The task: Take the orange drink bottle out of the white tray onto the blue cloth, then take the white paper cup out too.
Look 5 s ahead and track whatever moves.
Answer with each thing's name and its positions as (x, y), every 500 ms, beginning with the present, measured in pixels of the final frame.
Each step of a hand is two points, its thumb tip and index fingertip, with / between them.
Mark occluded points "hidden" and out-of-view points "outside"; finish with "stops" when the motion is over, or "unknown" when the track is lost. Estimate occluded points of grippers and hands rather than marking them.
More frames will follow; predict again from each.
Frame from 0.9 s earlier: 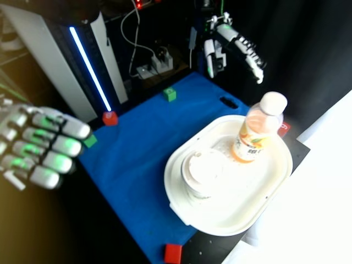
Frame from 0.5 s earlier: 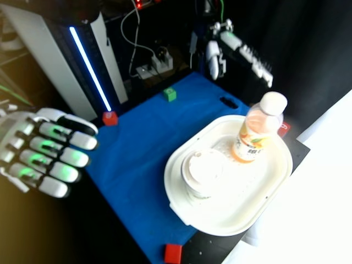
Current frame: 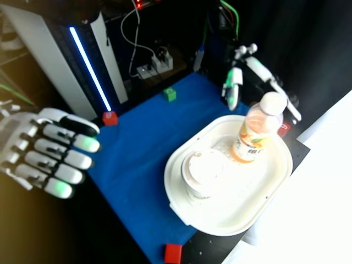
orange drink bottle: (257, 130) (256, 130) (240, 128) (221, 94) (205, 66) (197, 82) (193, 91) stops
left robot hand: (98, 131)/(100, 147) (99, 137)/(102, 153) (98, 138)/(101, 155) (98, 138)/(100, 156) (98, 138)/(100, 156) (98, 138)/(100, 156) (119, 137)/(129, 152) (161, 137)/(188, 141) (193, 147)/(236, 143) (196, 159)/(244, 156) (189, 160)/(232, 158)
right robot hand: (232, 109)/(300, 119) (230, 119)/(300, 133) (218, 124)/(263, 136) (201, 97)/(236, 107) (189, 66)/(219, 80) (191, 59)/(214, 92) (195, 58)/(222, 93) (200, 63)/(245, 84) (204, 67)/(262, 78) (207, 68)/(266, 77) (207, 68)/(265, 77)

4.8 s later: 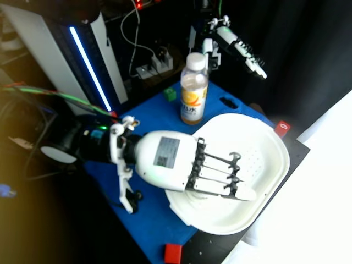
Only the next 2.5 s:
white paper cup: (201, 174) (195, 170) (164, 142) (139, 120) (139, 128) (139, 136)
left robot hand: (190, 161)/(234, 160) (185, 157)/(229, 155) (152, 125)/(192, 118) (126, 99)/(164, 87) (130, 100)/(165, 85) (133, 101)/(166, 82)

